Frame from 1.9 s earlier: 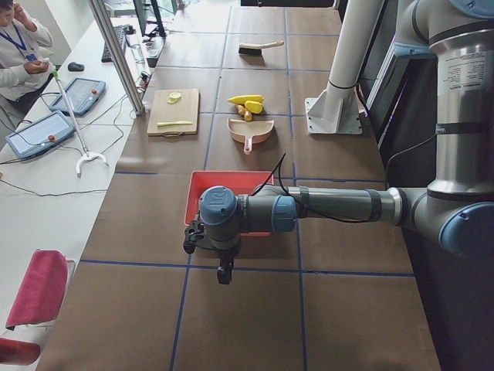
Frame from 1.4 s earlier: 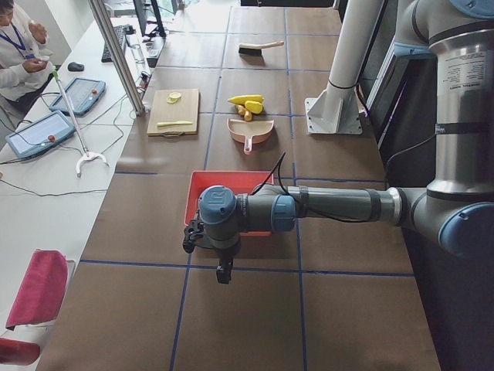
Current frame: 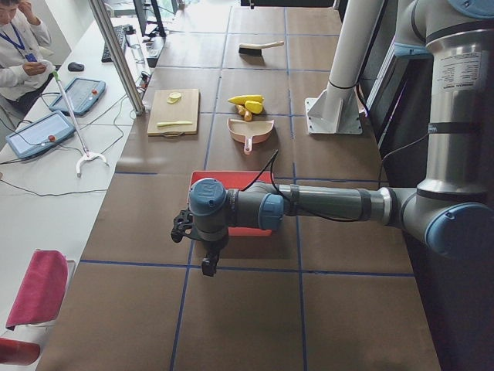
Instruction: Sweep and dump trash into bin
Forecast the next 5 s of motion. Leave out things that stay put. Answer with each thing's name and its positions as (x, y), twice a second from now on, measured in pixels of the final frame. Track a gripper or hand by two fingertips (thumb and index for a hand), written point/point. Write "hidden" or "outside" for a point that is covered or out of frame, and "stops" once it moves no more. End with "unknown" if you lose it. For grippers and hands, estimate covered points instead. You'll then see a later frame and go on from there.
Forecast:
hand on the left: (40, 63)/(46, 66) (42, 60)/(47, 63) (43, 58)/(48, 61) (44, 56)/(49, 60) (44, 56)/(48, 60) (31, 41)/(32, 41) (11, 17)/(6, 10) (12, 20)/(7, 13) (35, 41)/(37, 40) (50, 55)/(56, 57) (50, 56)/(56, 58)
hand on the right: (20, 7)/(18, 2) (29, 23)/(27, 21) (38, 40)/(35, 40) (46, 53)/(44, 57) (48, 57)/(49, 62) (49, 59)/(51, 64) (49, 59)/(52, 65) (49, 59)/(52, 64) (51, 56)/(54, 61) stops
robot's left gripper: (212, 270)/(221, 243) (210, 270)/(220, 243) (211, 269)/(220, 243) (211, 269)/(220, 242) (210, 269)/(220, 242) (210, 269)/(220, 242) (200, 257)/(213, 233) (193, 238)/(210, 218) (195, 209)/(214, 193) (200, 168)/(220, 157) (216, 133)/(236, 125)
robot's right gripper: (257, 17)/(257, 12) (261, 37)/(261, 31) (267, 50)/(268, 43) (271, 53)/(271, 46) (272, 53)/(272, 50) stops

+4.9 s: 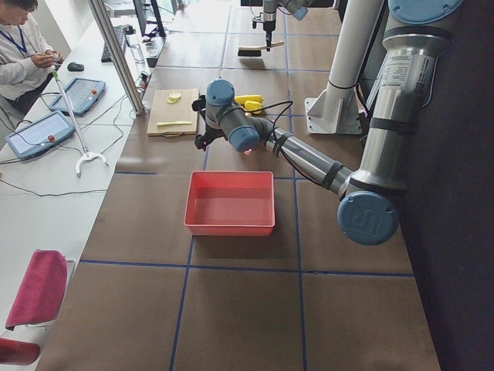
hand on the right: (51, 54)/(56, 60) (51, 55)/(55, 60) (51, 57)/(55, 61) (46, 47)/(48, 50) (35, 26)/(35, 25) (25, 5)/(21, 1) (25, 5)/(21, 1) (25, 6)/(21, 2) (25, 7)/(22, 2) (35, 27)/(34, 27) (46, 50)/(48, 53)
robot's left gripper: (211, 140)/(231, 132) (227, 123)/(246, 117) (233, 129)/(252, 125) (235, 134)/(254, 133) (235, 135)/(254, 136) (234, 141)/(253, 141) (237, 144)/(255, 143) (241, 143)/(258, 142) (246, 141)/(253, 141) stops

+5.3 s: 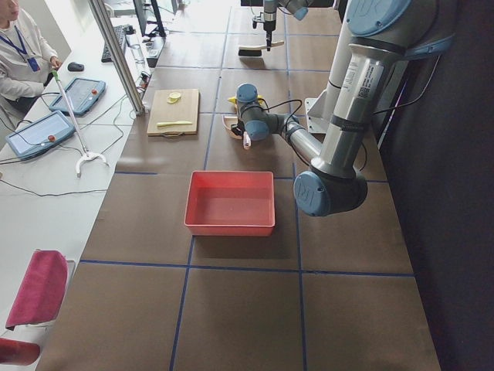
hand brush with black bristles: (256, 49) (256, 49) (256, 50) (257, 51) (263, 63) (269, 76) (271, 84) (268, 86) (266, 88) (263, 90) (261, 91)
hand on the right: (52, 63)/(56, 68) (53, 63)/(56, 68) (53, 63)/(56, 69) (52, 65)/(55, 70) (72, 42)/(77, 47) (95, 18)/(100, 21) (88, 26)/(93, 29) (72, 44)/(76, 48) (57, 62)/(59, 67) (51, 68)/(53, 74) (51, 68)/(53, 74)
robot's right gripper: (272, 54)/(272, 52) (272, 54)/(272, 51) (272, 54)/(272, 52) (272, 56)/(273, 54) (277, 65)/(277, 64) (282, 79)/(282, 77) (284, 89)/(284, 87) (283, 93)/(284, 91) (279, 93)/(280, 91) (276, 93)/(276, 91) (274, 95)/(274, 93)

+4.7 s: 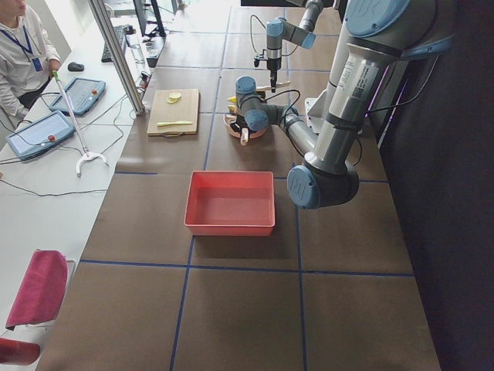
hand brush with black bristles: (262, 90) (261, 92) (260, 93) (261, 96) (261, 98) (260, 102) (260, 105) (260, 108) (260, 110) stops
yellow corn cob: (246, 100) (246, 100) (246, 101) (245, 104) (245, 106) (244, 110) (244, 113) (244, 116) stops
tan ginger root: (235, 111) (235, 111) (235, 111) (233, 112) (232, 113) (232, 115) (231, 117) stops
robot's right gripper: (275, 94)/(275, 92) (273, 96)/(274, 93) (273, 97)/(273, 95) (273, 99)/(273, 97) (273, 101)/(274, 99) (272, 105)/(273, 103) (272, 108)/(272, 106) (271, 111)/(272, 109) stops

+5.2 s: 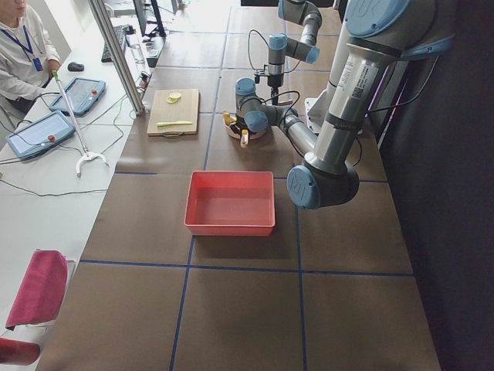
beige dustpan: (246, 128) (246, 128) (246, 128) (246, 126) (243, 120) (241, 115) (236, 117) (230, 125) (221, 156) (213, 185) (208, 191)
hand brush with black bristles: (264, 109) (265, 108) (265, 101) (264, 96) (261, 94) (258, 93) stops
yellow corn cob: (244, 119) (244, 119) (244, 119) (243, 118) (241, 113) (238, 107) (234, 110) (229, 118) (220, 146) (211, 173) (207, 179)
yellow lumpy toy potato: hidden hidden hidden hidden hidden hidden hidden (246, 119) (238, 150) (231, 177) hidden
tan ginger root: (230, 120) (230, 120) (230, 120) (229, 119) (227, 113) (224, 108) (219, 112) (212, 119) (201, 148) (191, 174) (189, 180)
robot's left gripper: (242, 138)/(249, 138) (242, 138)/(248, 139) (242, 138)/(248, 139) (242, 138)/(248, 138) (241, 133)/(247, 134) (240, 127)/(247, 127) (238, 130)/(244, 129) (229, 144)/(237, 144) (217, 173)/(226, 172) (212, 205)/(221, 205) (202, 216)/(212, 216)
robot's right gripper: (274, 113)/(273, 111) (276, 112)/(276, 110) (279, 103)/(279, 101) (275, 98)/(275, 96) (272, 97)/(271, 94) stops

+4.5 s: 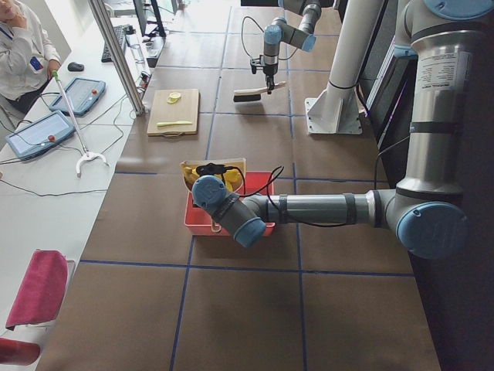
beige dustpan: (214, 184) (208, 191) (203, 197) (197, 204) (195, 200) (194, 198) (195, 201) (198, 206) (200, 208) (202, 209) (204, 191)
yellow corn cob: (211, 172) (207, 178) (202, 184) (198, 191) hidden hidden hidden (249, 192) stops
yellow lumpy toy potato: (231, 177) hidden hidden hidden (215, 213) (213, 211) (215, 208) (218, 205) (234, 210) (255, 217) (259, 219)
tan ginger root: (191, 174) (189, 180) (187, 186) (185, 191) hidden hidden hidden hidden hidden (220, 197) (220, 197)
robot's left gripper: (213, 204)/(222, 203) (203, 215)/(212, 215) (196, 224)/(205, 224) (192, 226)/(201, 229) (187, 221)/(195, 225) (185, 216)/(194, 220) (186, 225)/(195, 229) (188, 219)/(197, 222) (187, 219)/(197, 223) (190, 216)/(200, 219) (193, 210)/(204, 213)

